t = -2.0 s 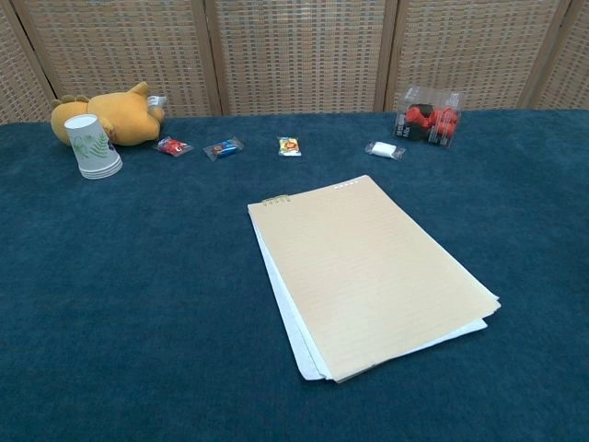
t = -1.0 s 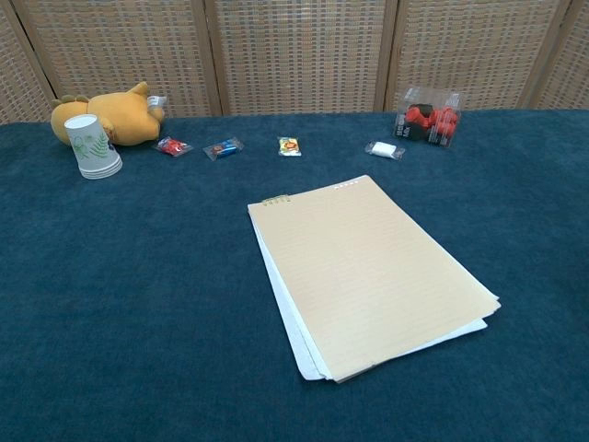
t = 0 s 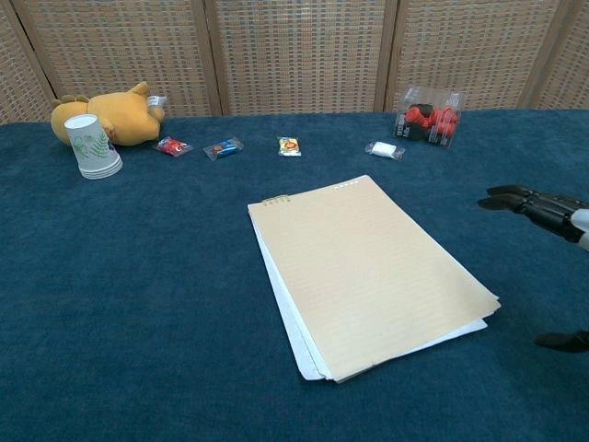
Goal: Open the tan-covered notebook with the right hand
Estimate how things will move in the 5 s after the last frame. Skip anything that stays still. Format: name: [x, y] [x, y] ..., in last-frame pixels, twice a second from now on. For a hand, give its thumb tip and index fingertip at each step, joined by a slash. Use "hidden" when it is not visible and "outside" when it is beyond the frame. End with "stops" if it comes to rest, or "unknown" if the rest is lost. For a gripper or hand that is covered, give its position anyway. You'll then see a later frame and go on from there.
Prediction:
tan-covered notebook: [359, 271] [359, 271] [359, 271] [359, 271] [359, 270] [356, 266] [350, 255] [350, 253] [344, 250] [341, 246] [348, 250]
five-fingered robot hand: [537, 341]/[479, 203] [491, 354]/[436, 224] [456, 357]/[404, 234] [440, 353]/[390, 235] [430, 353]/[382, 240] [418, 333]/[375, 234] [410, 290]/[371, 216] [402, 275]/[361, 196] [381, 276]/[344, 203] [372, 252]/[351, 209] [382, 224]/[373, 193]

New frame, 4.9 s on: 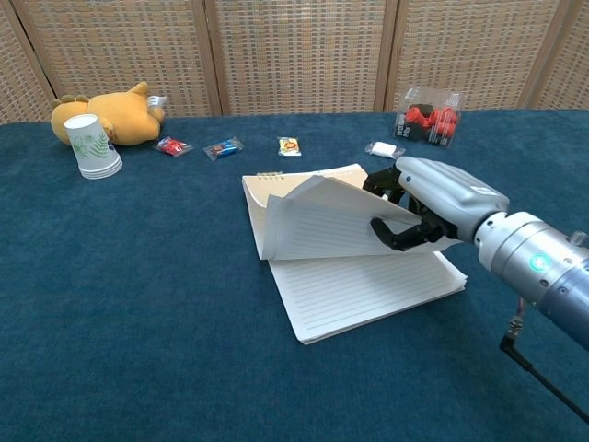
tan-covered notebook: [342, 246] [375, 270] [426, 301] [464, 331] [500, 358] [506, 360] [480, 333] [448, 302] [423, 280] [411, 269] [405, 264]
five-fingered robot hand: [374, 221]/[365, 192] [422, 238]/[410, 204] [491, 265]/[476, 230] [546, 304]/[522, 285] [584, 354]/[579, 335] [587, 344]/[587, 324] [534, 248]/[523, 228] [460, 163]/[440, 144] [392, 133]/[372, 113] [363, 114]/[344, 91] [339, 110]/[321, 87]

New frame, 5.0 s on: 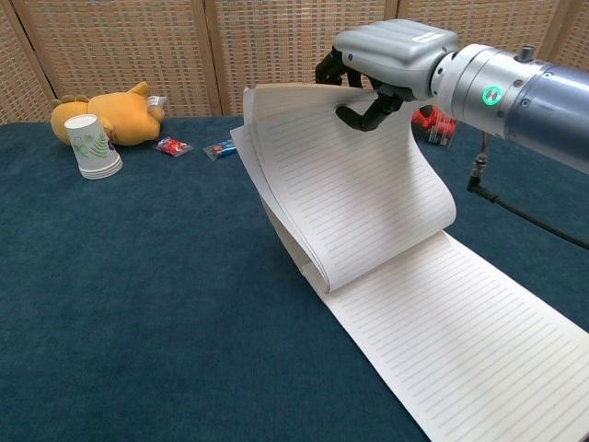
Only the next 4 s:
tan-covered notebook: [405, 264] [393, 260] [379, 257] [371, 258] [366, 260] [363, 259] [373, 271] stops
five-fingered robot hand: [339, 110]/[321, 87] [309, 108]/[294, 85] [278, 112]/[263, 87] [262, 129]/[243, 96] [256, 169]/[224, 106] [234, 169]/[195, 107] [245, 153]/[196, 68] [368, 150]/[317, 53] [537, 196]/[496, 71]

